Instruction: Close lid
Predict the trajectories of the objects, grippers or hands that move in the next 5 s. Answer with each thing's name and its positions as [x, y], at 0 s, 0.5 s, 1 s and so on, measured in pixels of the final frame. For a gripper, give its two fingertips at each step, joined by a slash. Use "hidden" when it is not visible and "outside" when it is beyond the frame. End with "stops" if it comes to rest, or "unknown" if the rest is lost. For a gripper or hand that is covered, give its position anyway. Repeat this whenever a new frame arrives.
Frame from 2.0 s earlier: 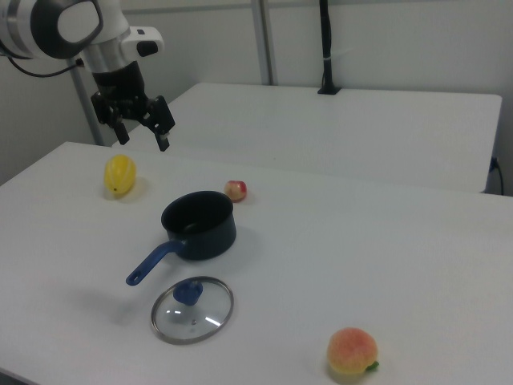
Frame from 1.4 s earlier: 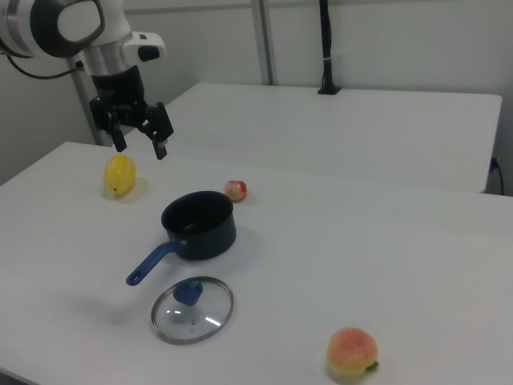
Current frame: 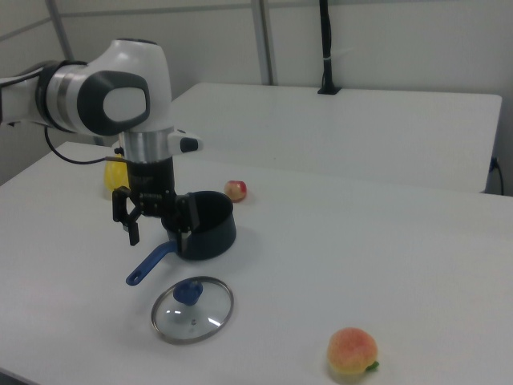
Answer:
glass lid with blue knob: [192, 310] [192, 310] [192, 310] [192, 310] [192, 310] [193, 310] [193, 310] [195, 291] [196, 271] [198, 251] [192, 231]
gripper: [182, 250]/[138, 245] [194, 268]/[152, 263] [201, 282]/[163, 275] [208, 287]/[170, 280] [209, 294]/[174, 287] [207, 298]/[175, 293] [205, 299]/[179, 295] [207, 298]/[181, 294] [223, 285]/[196, 281] [218, 243]/[189, 240] [193, 203]/[168, 196]

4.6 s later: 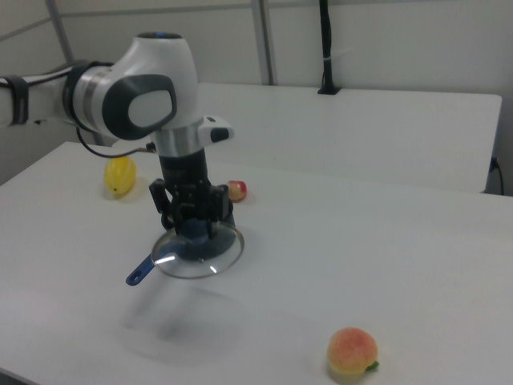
glass lid with blue knob: [198, 249] [192, 229] [185, 209] [190, 204] [196, 205] [197, 206] [198, 207] [198, 208] stops
gripper: [214, 238]/[185, 234] [190, 200]/[167, 193] [191, 197]/[171, 190] [201, 196]/[181, 191] [204, 196]/[184, 192] [205, 199]/[185, 195] [208, 199]/[188, 196] [208, 199]/[188, 196] [203, 200]/[183, 196] [203, 201]/[181, 197] [196, 174]/[166, 169]

